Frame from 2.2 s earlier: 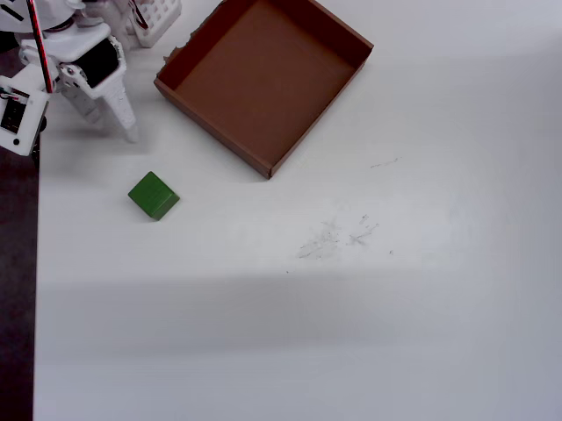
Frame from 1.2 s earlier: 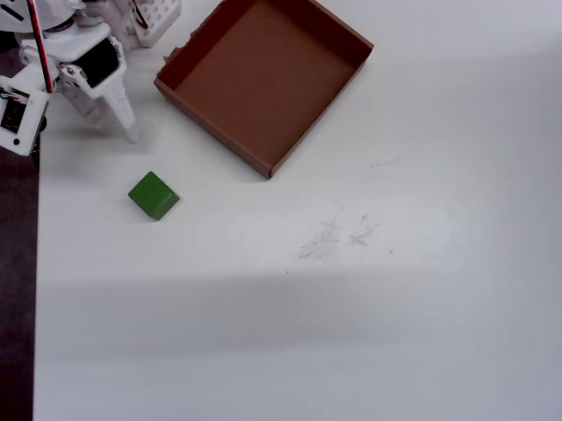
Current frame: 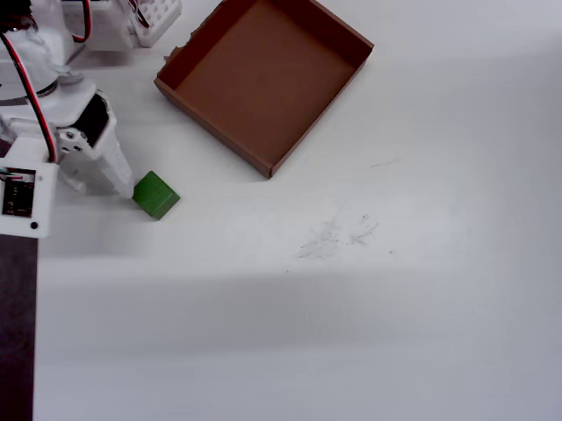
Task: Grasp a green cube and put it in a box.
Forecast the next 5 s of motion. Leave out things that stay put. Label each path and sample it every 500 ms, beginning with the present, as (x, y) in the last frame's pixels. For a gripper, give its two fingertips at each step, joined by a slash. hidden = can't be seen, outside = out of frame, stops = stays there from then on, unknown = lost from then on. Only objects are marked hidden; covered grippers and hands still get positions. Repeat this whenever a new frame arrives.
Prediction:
green cube: (154, 196) (154, 196) (154, 196) (154, 196) (154, 196) (154, 196) (154, 196) (154, 197) (151, 197) (151, 191) (185, 174)
gripper: (87, 201)/(102, 208) (128, 157)/(147, 157) (126, 152)/(153, 147) (116, 191)/(145, 187) (128, 193)/(156, 187) (129, 211)/(157, 204) (135, 209)/(163, 201) (138, 230)/(165, 222) (140, 223)/(158, 218) (140, 220)/(150, 217) (162, 201)/(172, 198)

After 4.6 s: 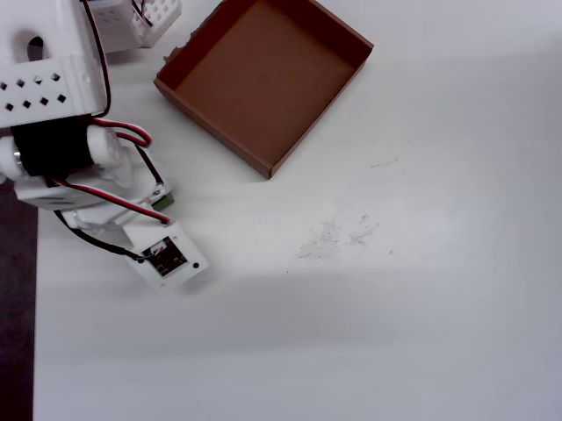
green cube: (151, 189) (194, 170) (229, 150) (260, 132) (272, 128) stops
gripper: (141, 218)/(150, 215) (171, 193)/(182, 190) (218, 165)/(228, 161) (241, 146)/(251, 142) (260, 141)/(270, 137) (256, 145)/(265, 142) (256, 147)/(265, 143) (258, 149)/(274, 143) (183, 181)/(206, 181) (100, 111)/(113, 121) (98, 119)/(109, 130)

